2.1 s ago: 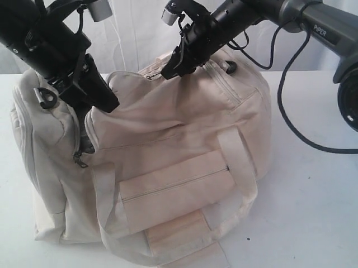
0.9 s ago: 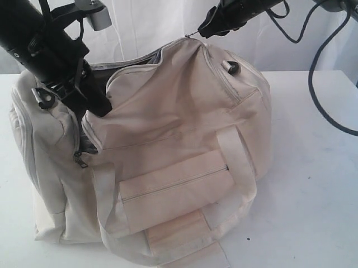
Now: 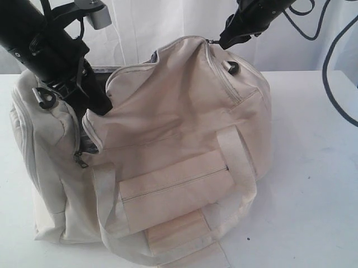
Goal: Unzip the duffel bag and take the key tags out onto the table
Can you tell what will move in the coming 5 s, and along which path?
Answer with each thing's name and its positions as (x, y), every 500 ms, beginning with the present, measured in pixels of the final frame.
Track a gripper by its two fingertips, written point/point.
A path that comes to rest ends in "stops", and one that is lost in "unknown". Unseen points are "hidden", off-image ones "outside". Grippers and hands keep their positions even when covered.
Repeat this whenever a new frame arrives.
robot's left gripper: (108, 108)/(110, 110) (110, 105)/(112, 107) (115, 101)/(117, 103) (115, 101)/(117, 103) (115, 101)/(117, 103) (115, 101)/(118, 102) (117, 100)/(119, 102) (116, 99)/(118, 101) (129, 108)/(130, 110) (132, 128)/(133, 130) (129, 149)/(130, 151)
robot's right gripper: (220, 48)/(230, 41) (221, 50)/(231, 43) (217, 56)/(228, 52) (219, 62)/(230, 58) (226, 76)/(237, 73) (243, 90)/(256, 85) (260, 124)/(274, 118) (263, 153)/(281, 145) (254, 99)/(276, 93) (228, 24)/(248, 25) (216, 33)/(244, 30)

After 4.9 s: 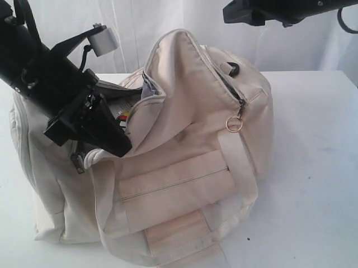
beige duffel bag: (142, 151) (142, 151) (142, 151) (143, 154) (143, 154) (144, 154) (146, 155) stops
robot's left gripper: (129, 149)/(130, 151) (129, 149)/(130, 151) (129, 149)/(130, 151) (119, 155)/(120, 157) (98, 183)/(99, 185) (87, 193)/(99, 212) (86, 159)/(101, 182) (67, 131)/(80, 145) outside outside outside
robot's right gripper: (222, 20)/(249, 18) (182, 47)/(204, 40) (179, 64)/(180, 63) (225, 88)/(226, 87) (238, 137)/(239, 136) (231, 170)/(255, 158) (234, 102)/(264, 86) (203, 93)/(236, 89) (172, 91)/(189, 89) (148, 91)/(168, 82) (148, 130)/(174, 111)

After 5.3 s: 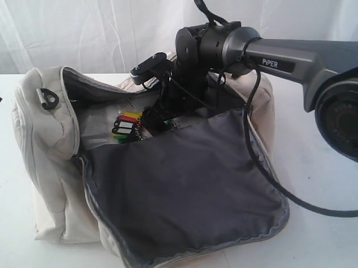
ring of colourful key tags: (143, 124) (142, 125) (153, 89) (198, 102) (250, 130) (303, 157) (294, 187) (297, 194) stops
robot's left gripper: outside outside outside outside outside outside outside outside outside/(0, 102) outside/(1, 102) (4, 91)/(7, 92)
robot's right gripper: (153, 135)/(179, 115) (162, 129)/(166, 126) (158, 70)/(162, 68) (242, 11)/(248, 7) (308, 92)/(313, 88) (305, 136)/(310, 133) (289, 171)/(294, 169) (286, 177)/(291, 175) (289, 175)/(312, 164) (311, 107)/(317, 105) outside

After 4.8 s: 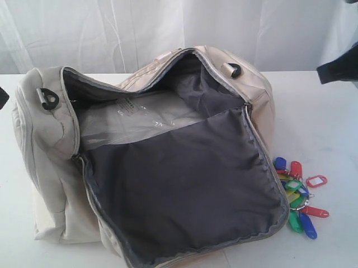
robot's left gripper: outside/(2, 100) (8, 90)/(11, 91) (8, 90)/(11, 91) outside outside outside outside outside outside outside outside
robot's right gripper: (342, 73)/(343, 73) outside outside outside outside outside outside outside outside outside outside

